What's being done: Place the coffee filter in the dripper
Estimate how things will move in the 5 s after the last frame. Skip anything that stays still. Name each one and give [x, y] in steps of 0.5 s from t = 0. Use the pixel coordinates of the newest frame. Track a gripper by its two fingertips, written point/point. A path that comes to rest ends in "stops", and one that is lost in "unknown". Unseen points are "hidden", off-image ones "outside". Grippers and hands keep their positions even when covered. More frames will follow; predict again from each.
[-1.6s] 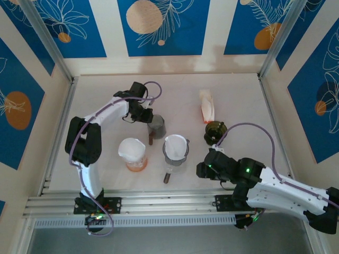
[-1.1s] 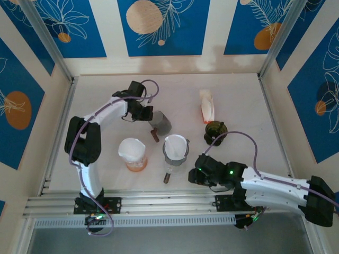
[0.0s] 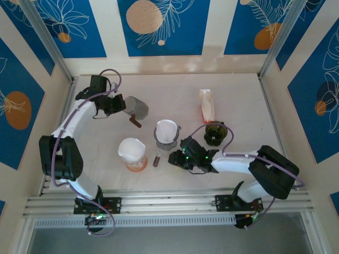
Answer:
gray mug with wooden handle: [136, 110] [130, 106] [124, 102] [119, 99] [128, 95] [145, 116] [163, 137] [177, 154] stops
glass server with gray lined dripper: [166, 139] [161, 129] [156, 120] [151, 111] stops
robot's left gripper: [125, 107]/[125, 107] [117, 106]/[117, 105] [112, 105]/[112, 105] [107, 99]/[107, 99] [114, 94]/[115, 93] [160, 120]/[160, 120] [173, 143]/[173, 143] [171, 145]/[171, 145] [172, 146]/[172, 147] [172, 147]/[174, 148] [170, 143]/[178, 148]
robot's right gripper: [170, 159]/[175, 161] [160, 142]/[164, 144] [154, 130]/[158, 132] [163, 134]/[168, 137] [180, 148]/[186, 149] [209, 154]/[215, 156] [218, 154]/[225, 157] stops

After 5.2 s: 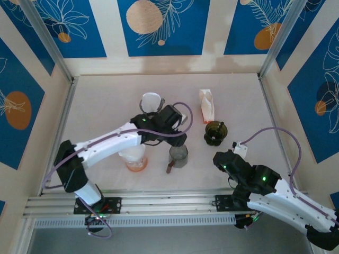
dark green dripper: [216, 133] [216, 133] [216, 133] [215, 132] [213, 131] [211, 130] [191, 137] [181, 146] stops
robot's left gripper: [173, 134]/[183, 139] [141, 110]/[161, 118] [109, 123]/[131, 125] [102, 126]/[124, 127] [101, 128]/[123, 128] stops
robot's right gripper: [217, 155]/[225, 158] [216, 156]/[223, 159] [212, 153]/[221, 157] [219, 134]/[227, 140] [219, 135]/[222, 138] [220, 134]/[220, 134] [197, 137]/[197, 137] [191, 146]/[192, 147] [190, 146]/[191, 147] [186, 146]/[194, 147] [189, 141]/[198, 143]

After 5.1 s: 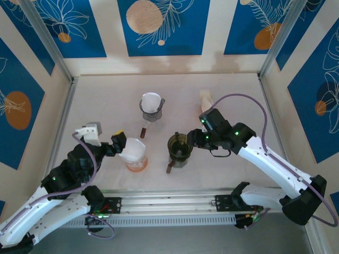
robot's right gripper: [189, 140]/[198, 142] [183, 142]/[190, 142] [184, 140]/[195, 141] [179, 142]/[190, 142] [185, 140]/[196, 141] [206, 116]/[214, 117] [203, 102]/[209, 105] [203, 97]/[208, 100] [201, 99]/[206, 103] [203, 101]/[206, 103] [205, 101]/[205, 102]

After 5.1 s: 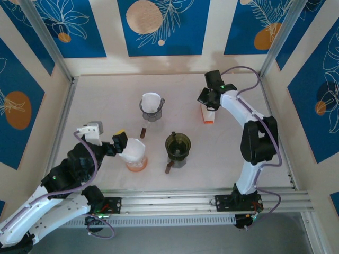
white paper coffee filter: [209, 107] [200, 119] [192, 132] [183, 144] [181, 144] [180, 144] [178, 144] stops
robot's left gripper: [102, 129]/[123, 130] [102, 129]/[123, 130] [102, 130]/[123, 130] [103, 130]/[124, 131] [104, 131]/[125, 131] [105, 131]/[125, 132] [108, 131]/[128, 132] [123, 127]/[138, 130] [157, 136]/[164, 139] [164, 142]/[170, 145] [163, 142]/[169, 146]
robot's right gripper: [205, 101]/[206, 101] [215, 108]/[215, 108] [200, 134]/[201, 134] [189, 140]/[189, 140] [184, 138]/[184, 138] [172, 138]/[172, 137] [168, 141]/[171, 140] [174, 138]/[183, 136] [189, 144]/[199, 143] [191, 145]/[200, 144] [188, 143]/[194, 142]

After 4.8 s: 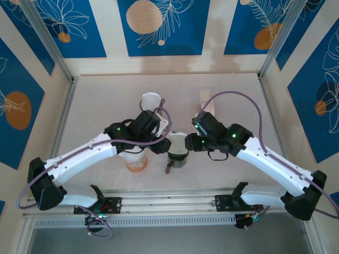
robot's right gripper: [188, 143]/[196, 142] [191, 143]/[191, 142] [190, 143]/[190, 143] [184, 142]/[195, 140] [178, 142]/[190, 140] [178, 146]/[190, 144] [178, 148]/[190, 146] [178, 148]/[190, 146] [178, 148]/[190, 146] [179, 142]/[191, 141] [187, 146]/[199, 145]

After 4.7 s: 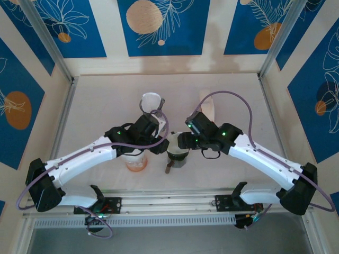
robot's left gripper: [159, 141]/[167, 145] [159, 141]/[167, 145] [158, 140]/[168, 145] [154, 134]/[166, 140] [115, 123]/[124, 121] [100, 136]/[113, 127] [94, 123]/[112, 117] [92, 118]/[111, 115] [91, 116]/[109, 114] [93, 123]/[112, 121] [98, 123]/[116, 123]
robot's right gripper: [181, 142]/[193, 141] [188, 146]/[200, 145] [190, 142]/[203, 141] [193, 140]/[206, 140] [197, 143]/[210, 143] [200, 144]/[213, 144] [200, 143]/[212, 144] [201, 142]/[214, 143] [202, 143]/[214, 144] [202, 142]/[214, 144] [201, 141]/[217, 142]

